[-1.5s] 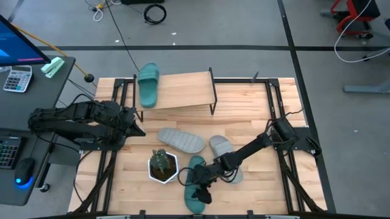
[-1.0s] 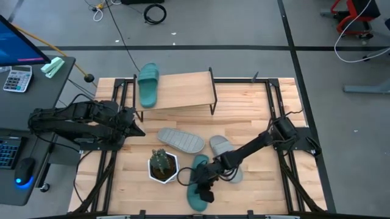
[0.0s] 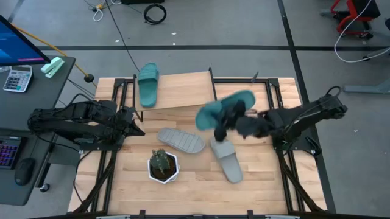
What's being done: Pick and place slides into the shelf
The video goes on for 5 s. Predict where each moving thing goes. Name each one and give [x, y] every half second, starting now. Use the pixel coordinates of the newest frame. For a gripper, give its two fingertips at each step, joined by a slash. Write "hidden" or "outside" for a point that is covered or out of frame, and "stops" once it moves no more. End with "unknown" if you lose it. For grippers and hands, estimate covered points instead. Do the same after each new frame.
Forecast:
teal slide sandal: [225, 110] [212, 98] [199, 85] [193, 71] [187, 65] [185, 62] [184, 63] [183, 64] [182, 64] [182, 64] [179, 74]
robot's left gripper: [145, 135]/[145, 135] [151, 122]/[150, 123] [151, 95]/[152, 99] [156, 80]/[160, 89] [155, 68]/[160, 76] [157, 66]/[161, 71] [163, 65]/[165, 70] [163, 66]/[163, 67] [163, 67]/[164, 68] [158, 65]/[158, 66] [158, 74]/[158, 75]
robot's right gripper: [212, 112]/[212, 112] [196, 84]/[196, 83] [186, 80]/[186, 79] [185, 68]/[186, 67] [176, 63]/[176, 63] [175, 63]/[176, 63] [174, 65]/[174, 65] [173, 69]/[173, 68] [171, 77]/[174, 71] [185, 77]/[189, 68] [213, 76]/[216, 65]

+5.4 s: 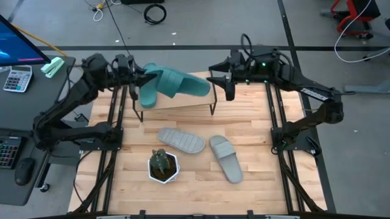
teal slide sandal: [177, 82] [179, 89] [180, 92] [181, 94] [182, 94] [182, 94] [181, 86] [180, 76] [179, 66] [172, 69] [166, 72]
robot's left gripper: [157, 73]/[157, 74] [161, 78]/[161, 80] [161, 79]/[161, 81] [164, 82]/[164, 83] [165, 82]/[165, 84] [165, 77]/[164, 82] [154, 64]/[155, 72] [147, 67]/[148, 74] [141, 68]/[142, 74] stops
robot's right gripper: [206, 78]/[208, 68] [194, 85]/[194, 75] [185, 91]/[187, 78] [178, 94]/[180, 81] [171, 92]/[172, 85] [171, 87]/[172, 84] [172, 59]/[174, 57] [178, 44]/[180, 44] [183, 54]/[184, 56] [175, 57]/[176, 59] [168, 58]/[170, 59]

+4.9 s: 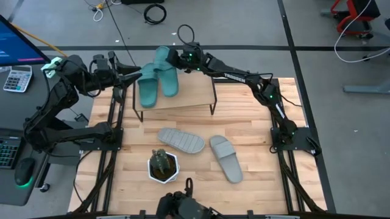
teal slide sandal: [166, 71] [166, 76] [166, 76] [166, 77] [167, 78] [167, 78] [166, 80] [166, 81] [166, 81] [166, 83] [166, 85]
robot's right gripper: [166, 58]/[168, 60] [167, 63]/[169, 64] [167, 64]/[168, 65] [166, 64]/[168, 65] [168, 65]/[170, 67] [167, 67]/[169, 68] [165, 67]/[170, 70] [166, 70]/[172, 72] [166, 71]/[172, 72] [164, 72]/[174, 72] [165, 71]/[176, 70]

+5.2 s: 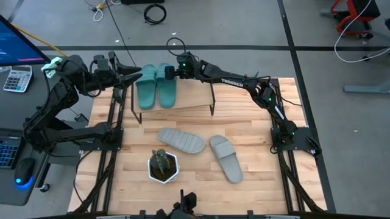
robot's left gripper: [141, 69]/[142, 74] [142, 69]/[142, 74] [143, 71]/[144, 76] [153, 78]/[154, 83] stops
robot's right gripper: [165, 71]/[176, 70] [168, 68]/[178, 67] [177, 70]/[184, 67] [204, 102]/[207, 95] [224, 121]/[228, 116] [230, 137]/[232, 130] [230, 140]/[234, 136] [229, 146]/[235, 142] [226, 143]/[235, 141] [223, 148]/[231, 146] [221, 149]/[228, 147]

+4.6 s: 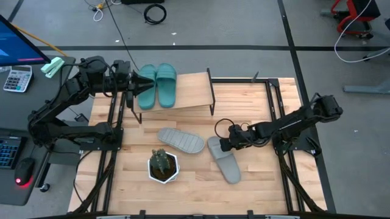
gray slide sandal: [224, 159] [223, 159] [223, 158] [229, 145] [234, 118] [228, 110] [212, 94] [206, 89] [202, 89] [198, 89] [197, 89]
robot's left gripper: [153, 81]/[154, 85] [153, 81]/[154, 85] [153, 81]/[154, 85] [153, 81]/[154, 85] [155, 90]/[155, 94] [162, 96]/[161, 98] [170, 92]/[170, 93] [172, 78]/[173, 84] [175, 78]/[177, 86] [177, 80]/[179, 87] [177, 82]/[178, 85]
robot's right gripper: [220, 149]/[229, 147] [221, 149]/[228, 148] [222, 147]/[224, 147] [230, 133]/[231, 132] [235, 100]/[236, 98] [221, 104]/[221, 102] [205, 81]/[206, 78] [201, 79]/[202, 77] [196, 74]/[197, 71] [192, 83]/[192, 80] [190, 83]/[190, 80]

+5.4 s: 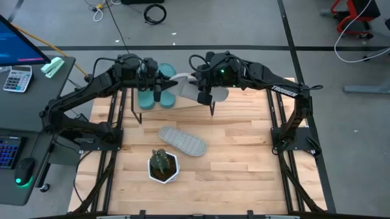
gray slide sandal: [198, 88] [185, 75] [172, 61] [164, 52] [169, 54] [167, 52] [167, 53] [169, 55] [171, 58] [183, 57] [192, 63]
robot's left gripper: [177, 81]/[177, 82] [169, 72]/[170, 73] [146, 56]/[146, 57] [140, 65]/[141, 66] [150, 70]/[151, 70] [148, 69]/[148, 69] [148, 70]/[149, 71] [149, 72]/[149, 73] [152, 74]/[152, 74] [159, 81]/[159, 83] [161, 85]/[161, 89]
robot's right gripper: [189, 84]/[191, 77] [202, 66]/[210, 54] [214, 58]/[222, 51] [215, 62]/[218, 59] [205, 57]/[204, 54] [185, 49]/[186, 46] [184, 49]/[187, 46] [189, 43]/[192, 42] [189, 43]/[190, 43] [190, 42]/[190, 41] [203, 43]/[204, 43]

